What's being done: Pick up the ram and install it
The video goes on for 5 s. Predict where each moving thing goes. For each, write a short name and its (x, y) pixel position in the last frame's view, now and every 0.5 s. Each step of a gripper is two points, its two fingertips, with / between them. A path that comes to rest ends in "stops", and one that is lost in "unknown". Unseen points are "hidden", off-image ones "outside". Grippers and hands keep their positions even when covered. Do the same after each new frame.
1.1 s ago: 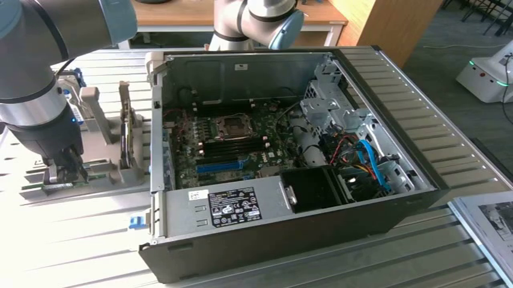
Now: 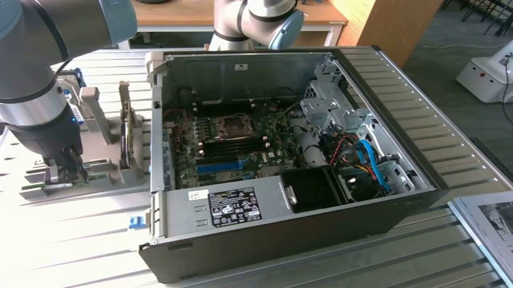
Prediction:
green RAM stick: (64, 183) (64, 183) (64, 183) (63, 182) (62, 180) (61, 178) (60, 176) (59, 174) (57, 172) (54, 168) (51, 165)
black robot gripper: (82, 183)/(83, 180) (82, 183)/(83, 180) (81, 183)/(82, 179) (80, 182)/(81, 178) (79, 179)/(80, 176) (77, 177)/(78, 174) (76, 175)/(77, 171) (74, 172)/(76, 169) (72, 169)/(74, 166) (70, 165)/(72, 162) (68, 162)/(70, 159)

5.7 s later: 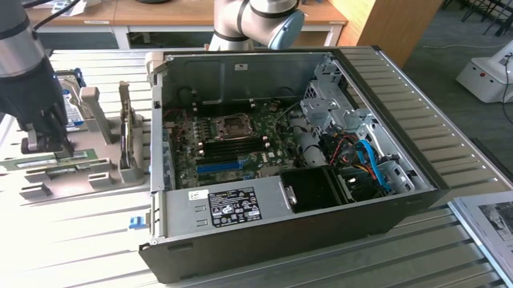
green RAM stick: (47, 160) (45, 156) (43, 152) (41, 148) (39, 145) (37, 141) (35, 136) (34, 131) (32, 127) (31, 123) (29, 119)
black robot gripper: (65, 157)/(67, 154) (63, 153)/(65, 150) (60, 149)/(63, 146) (58, 145)/(61, 142) (57, 141)/(59, 138) (55, 138)/(57, 134) (53, 133)/(55, 130) (51, 129)/(53, 125) (48, 124)/(51, 121) (46, 120)/(49, 117) (44, 116)/(46, 113)

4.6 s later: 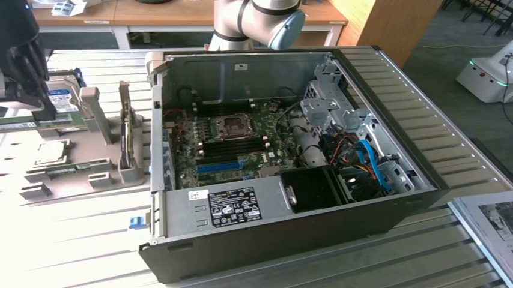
green RAM stick: (30, 122) (29, 118) (28, 116) (27, 114) (30, 114) (36, 113) (46, 113) (55, 112) (65, 111) (75, 111) (84, 110)
black robot gripper: (46, 119)/(48, 116) (43, 115)/(46, 112) (41, 112)/(44, 109) (41, 111)/(43, 108) (45, 111)/(47, 107) (52, 110)/(54, 107) (63, 109)/(64, 106) (74, 108)/(75, 105) (85, 108)/(86, 104) (95, 107)/(95, 104) (104, 106)/(105, 103)

